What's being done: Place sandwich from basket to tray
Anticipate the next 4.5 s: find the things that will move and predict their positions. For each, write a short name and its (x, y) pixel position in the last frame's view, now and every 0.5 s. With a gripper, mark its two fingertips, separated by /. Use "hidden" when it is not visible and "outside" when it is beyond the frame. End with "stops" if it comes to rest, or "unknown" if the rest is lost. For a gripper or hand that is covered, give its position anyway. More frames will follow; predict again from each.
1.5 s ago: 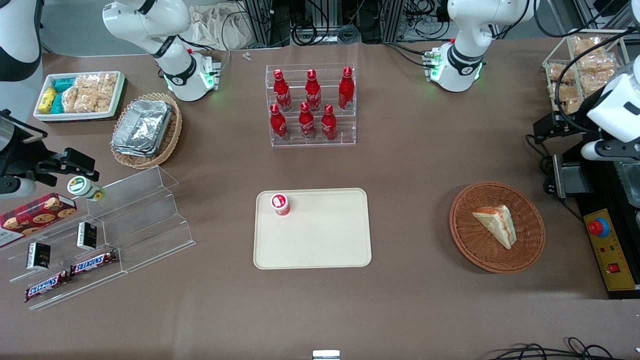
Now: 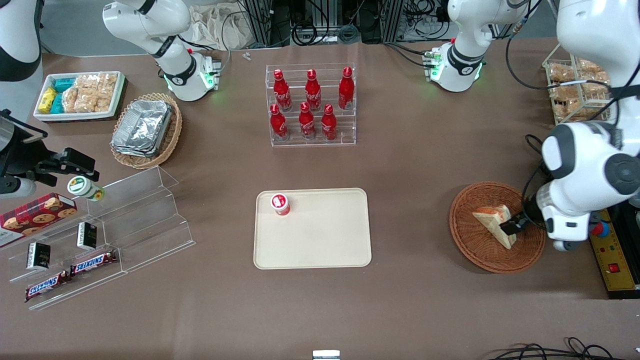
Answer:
triangular sandwich: (498, 224) (498, 224) (502, 227) (497, 212) (429, 204) (377, 211) (360, 221) (355, 222) stops
right gripper: (505, 221)/(503, 230) (495, 222)/(492, 233) (500, 223)/(501, 233) (498, 201)/(496, 211) (424, 191)/(428, 198) (370, 210)/(384, 212) (352, 223)/(368, 225) (347, 228)/(363, 229) (353, 218)/(369, 222) (362, 204)/(377, 212)

